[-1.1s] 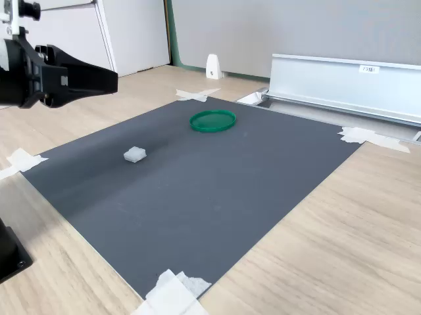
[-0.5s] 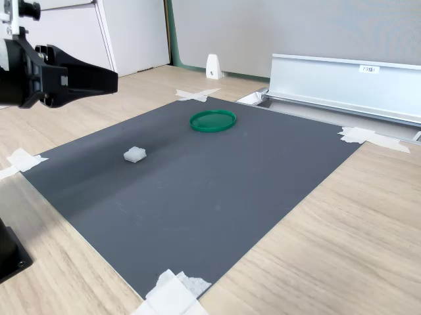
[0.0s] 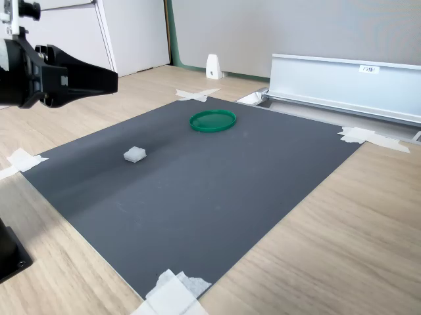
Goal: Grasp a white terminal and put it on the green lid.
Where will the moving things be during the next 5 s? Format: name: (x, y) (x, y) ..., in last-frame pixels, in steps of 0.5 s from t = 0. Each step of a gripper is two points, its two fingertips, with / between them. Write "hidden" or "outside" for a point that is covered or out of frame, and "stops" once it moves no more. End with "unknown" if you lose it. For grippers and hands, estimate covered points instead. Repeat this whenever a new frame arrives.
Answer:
gripper: (109, 79)/(109, 79) (109, 79)/(109, 79) (114, 70)/(114, 70) (130, 59)/(130, 59) (130, 115)/(132, 116) (104, 117)/(147, 126) (103, 121)/(143, 131) (117, 139)/(154, 149) (119, 139)/(154, 151) (119, 138)/(153, 151) (122, 144)/(155, 156)

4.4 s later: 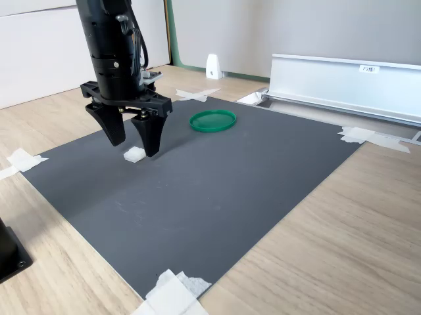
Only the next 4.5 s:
white terminal block: (135, 154) (136, 154) (137, 154) (148, 136) (185, 103) (204, 106) (211, 108) (214, 116) stops
gripper: (119, 138)/(153, 151) (121, 144)/(155, 157) (130, 150)/(150, 157) (140, 130)/(156, 135) (180, 99)/(196, 102) (204, 105)/(220, 107) (205, 105)/(221, 107) (203, 106)/(231, 107) (199, 65)/(217, 64) (146, 29)/(146, 29)

